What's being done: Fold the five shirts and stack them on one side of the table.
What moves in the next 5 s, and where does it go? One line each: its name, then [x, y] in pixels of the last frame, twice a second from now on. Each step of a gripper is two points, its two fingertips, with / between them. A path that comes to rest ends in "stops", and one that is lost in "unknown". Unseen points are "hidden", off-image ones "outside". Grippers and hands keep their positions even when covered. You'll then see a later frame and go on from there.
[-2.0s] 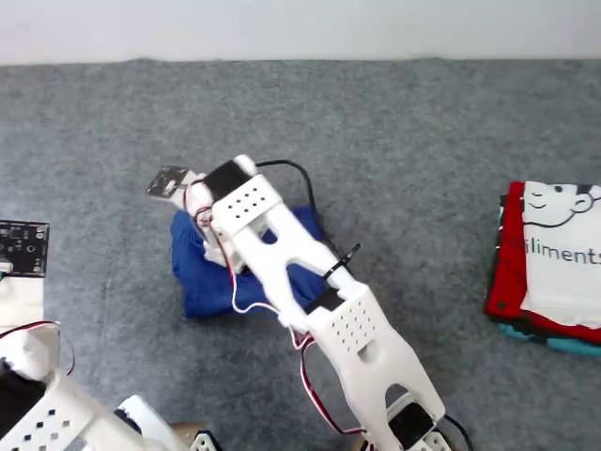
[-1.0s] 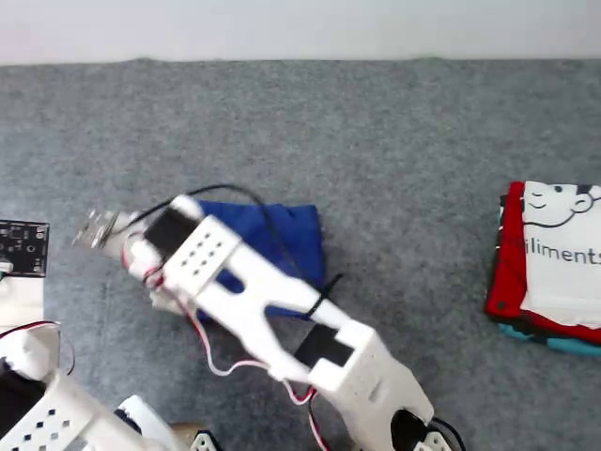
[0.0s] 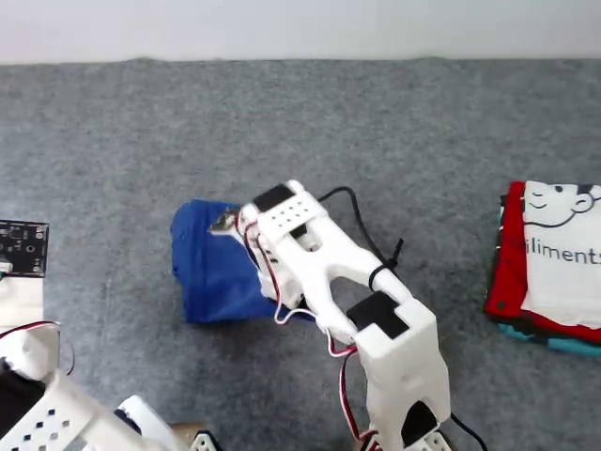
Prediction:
left gripper: [23, 293]/[36, 293] [23, 293]/[36, 293] [23, 293]/[36, 293] [23, 293]/[36, 293] [24, 292]/[37, 293] [29, 291]/[42, 291] [32, 289]/[45, 290] stops
right gripper: [293, 293]/[300, 284] [265, 288]/[273, 279] [239, 263]/[247, 254] [213, 233]/[221, 223] [196, 229]/[204, 218] [194, 263]/[201, 252] [198, 290]/[208, 279] [226, 291]/[255, 279] [254, 291]/[302, 278] [264, 292]/[309, 280] [264, 292]/[289, 282]

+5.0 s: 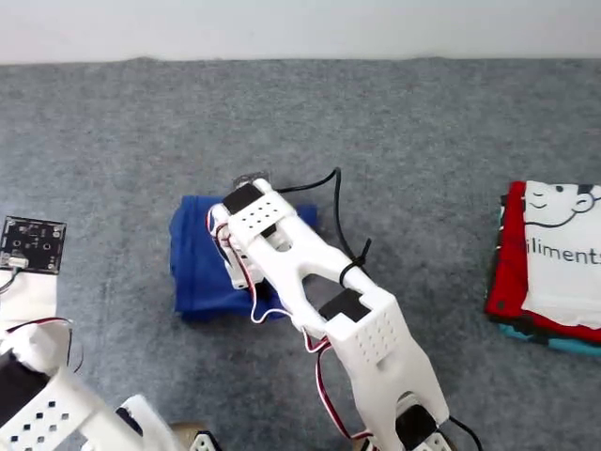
folded blue shirt: [245, 256] [264, 263] [343, 250] [343, 244] stops
right gripper: [264, 292]/[289, 282] [301, 287]/[316, 280] [406, 233]/[411, 223] [391, 215]/[400, 206] [344, 231]/[362, 218] [283, 264]/[311, 245] [301, 263]/[328, 246] [351, 281]/[382, 267] [358, 302]/[391, 287] [349, 259]/[389, 249] [354, 255]/[387, 253]

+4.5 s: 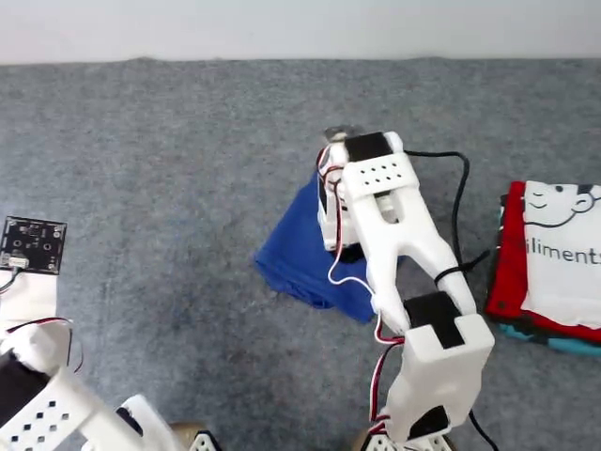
folded blue shirt: [340, 243] [340, 243] [340, 243] [352, 242] [383, 239] [413, 236] [482, 225] [551, 216] [583, 220] [592, 233] [593, 241]
right gripper: [349, 259]/[389, 249] [354, 255]/[387, 253] [359, 251]/[385, 256] [372, 246]/[393, 253] [398, 238]/[416, 241] [424, 230]/[439, 228] [493, 221]/[506, 216] [562, 216]/[576, 212] outside outside outside

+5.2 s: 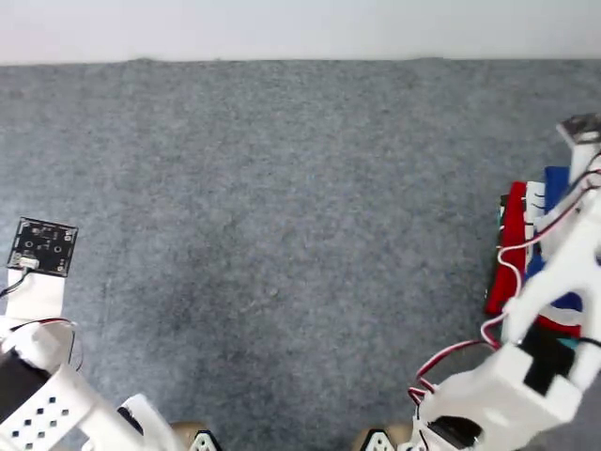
left gripper: [42, 291]/[55, 293] [43, 292]/[56, 294] [42, 292]/[55, 293] [50, 284]/[64, 282] [119, 258]/[132, 256] [157, 261]/[171, 260] [172, 266]/[187, 262] [180, 276]/[195, 269] [178, 288]/[192, 285] [173, 300]/[186, 300] [173, 300]/[186, 300]
right gripper: [573, 240]/[597, 234] [548, 240]/[573, 235] [520, 244]/[544, 241] [486, 263]/[504, 266] [472, 283]/[486, 289] [430, 302]/[443, 304] [407, 310]/[420, 310] [406, 320]/[418, 321] [423, 329]/[435, 334] [428, 330]/[440, 335] [414, 331]/[426, 333]

